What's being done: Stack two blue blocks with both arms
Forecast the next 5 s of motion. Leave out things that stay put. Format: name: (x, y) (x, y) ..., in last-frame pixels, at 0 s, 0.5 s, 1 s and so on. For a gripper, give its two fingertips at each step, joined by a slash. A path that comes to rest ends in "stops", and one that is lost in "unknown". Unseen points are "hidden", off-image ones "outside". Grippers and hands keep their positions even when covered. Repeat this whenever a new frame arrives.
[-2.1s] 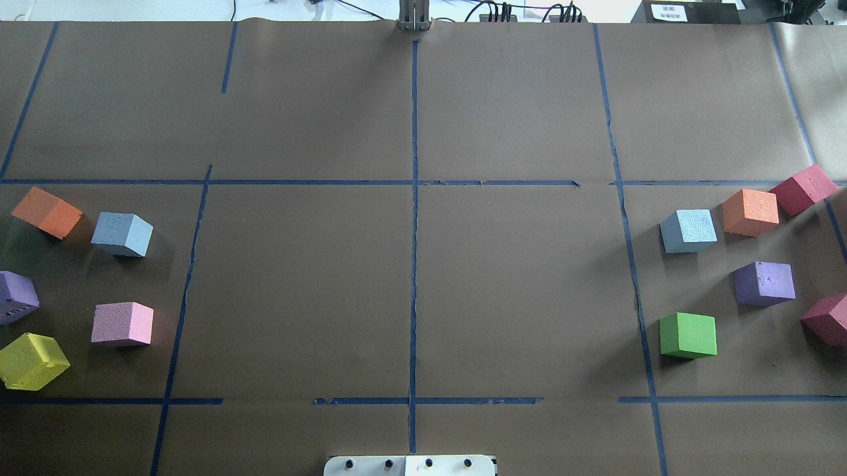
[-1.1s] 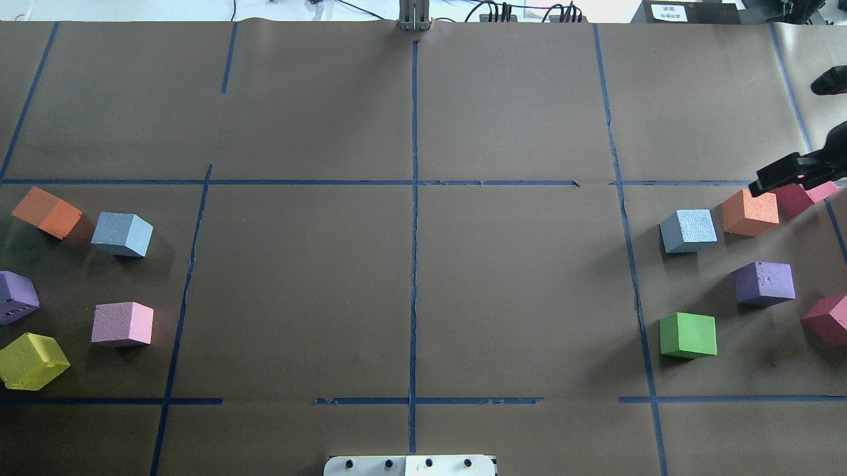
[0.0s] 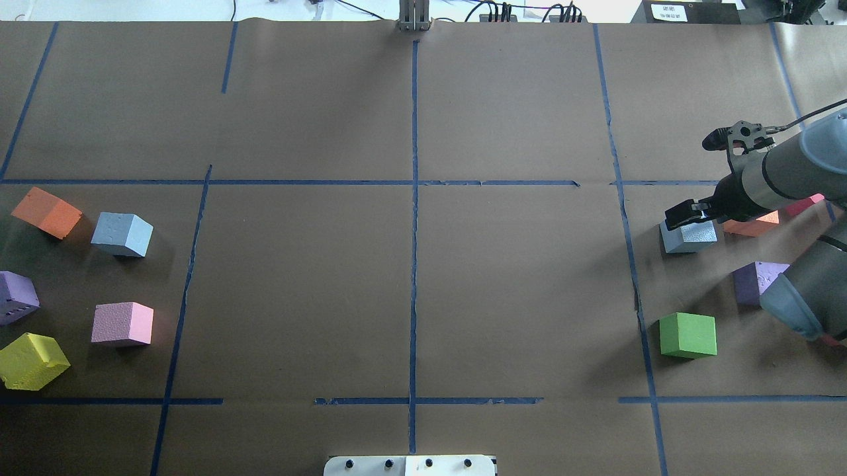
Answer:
light blue block: (688, 230) (688, 230) (652, 224) (546, 208) (452, 221) (410, 229) stops
robot's left gripper: outside outside outside outside outside outside outside outside outside (22, 204)/(75, 206) (66, 226)/(118, 230)
robot's right gripper: (668, 225)/(714, 218) (664, 239)/(708, 232) (650, 233)/(679, 228) (514, 210)/(543, 209) (406, 222)/(436, 223) (391, 228)/(427, 230) (388, 196)/(438, 197) (505, 134)/(555, 131) (747, 146)/(794, 126) outside outside

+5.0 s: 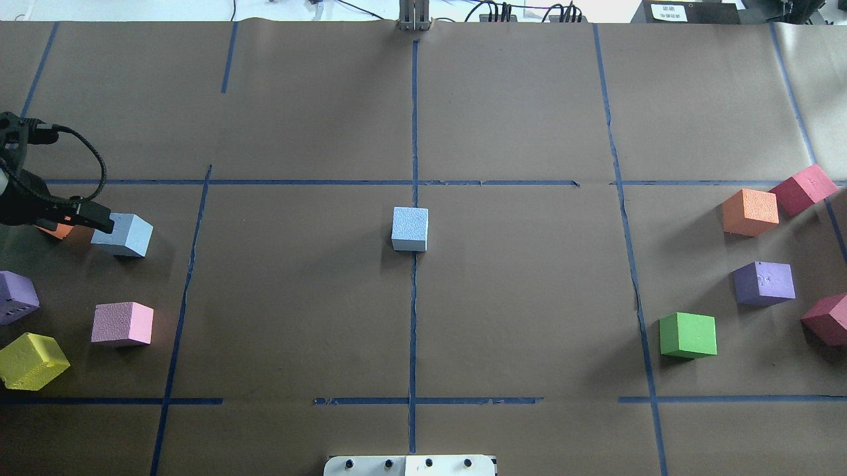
light blue block: (122, 234) (122, 234) (122, 234) (122, 234) (122, 234) (122, 234) (122, 235) (140, 219) (221, 187) (354, 190) (397, 204)
robot's left gripper: (63, 226)/(116, 229) (99, 222)/(149, 227) (104, 226)/(151, 235) (95, 225)/(145, 233) (88, 222)/(138, 228) (92, 224)/(141, 230) (102, 225)/(148, 231) (120, 218)/(150, 222) (208, 173)/(242, 177) (351, 179)/(385, 182) (382, 205)/(414, 208)

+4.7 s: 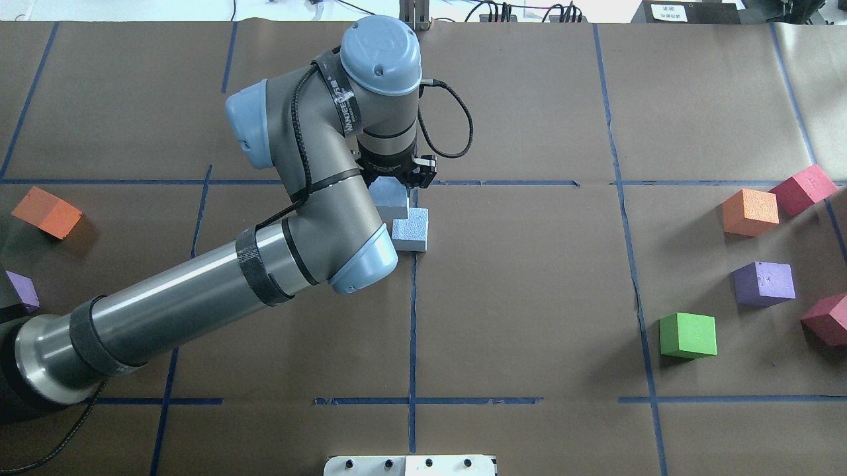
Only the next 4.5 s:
light blue block: (389, 197) (401, 209) (409, 217) stops
robot's left gripper: (370, 188)/(403, 190) (386, 212)/(418, 215) (391, 213)/(426, 216) (382, 197)/(434, 200) (266, 155)/(323, 166) (13, 128)/(67, 147) outside outside outside outside

